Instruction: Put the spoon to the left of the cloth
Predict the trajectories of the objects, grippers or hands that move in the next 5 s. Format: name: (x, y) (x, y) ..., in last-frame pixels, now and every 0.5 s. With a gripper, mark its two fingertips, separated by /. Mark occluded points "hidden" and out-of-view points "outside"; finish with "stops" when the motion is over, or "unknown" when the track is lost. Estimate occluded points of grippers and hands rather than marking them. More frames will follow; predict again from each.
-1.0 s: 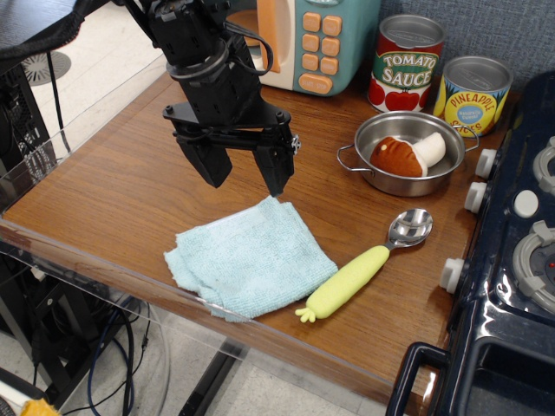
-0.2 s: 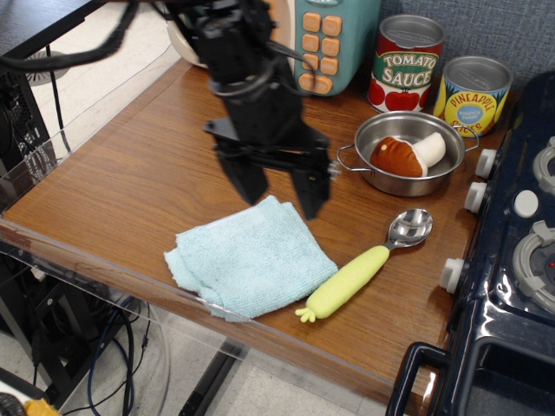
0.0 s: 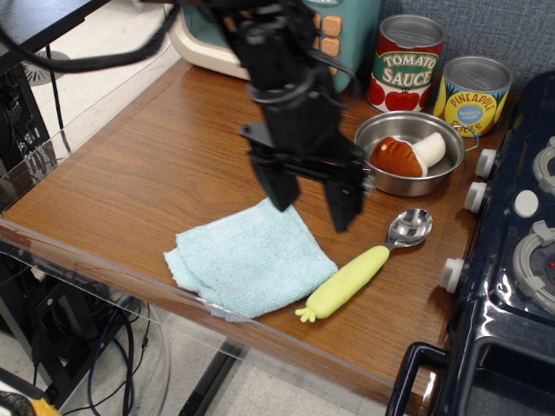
spoon with yellow-green handle: (365, 265) (365, 265) (365, 265) (366, 265) (368, 267) (366, 235) (306, 169) (200, 110) (136, 112) (133, 139) (123, 152)
black robot gripper: (282, 210)/(342, 231) (314, 239)/(369, 272) (330, 262)/(382, 300) (346, 265)/(386, 297) (350, 265)/(377, 286) (349, 233)/(376, 253) (289, 169)/(316, 185) (183, 110)/(210, 123) (121, 114)/(147, 125) (117, 141)/(143, 151) (109, 154)/(134, 163)

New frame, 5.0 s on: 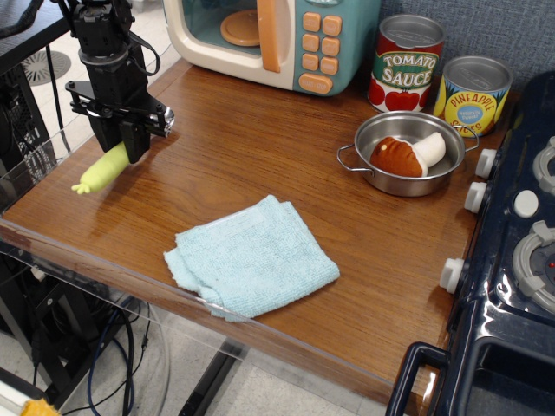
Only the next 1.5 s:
black robot gripper: (109, 154)/(134, 163) (109, 159)/(143, 169) (103, 162)/(153, 173) (92, 126)/(148, 134)

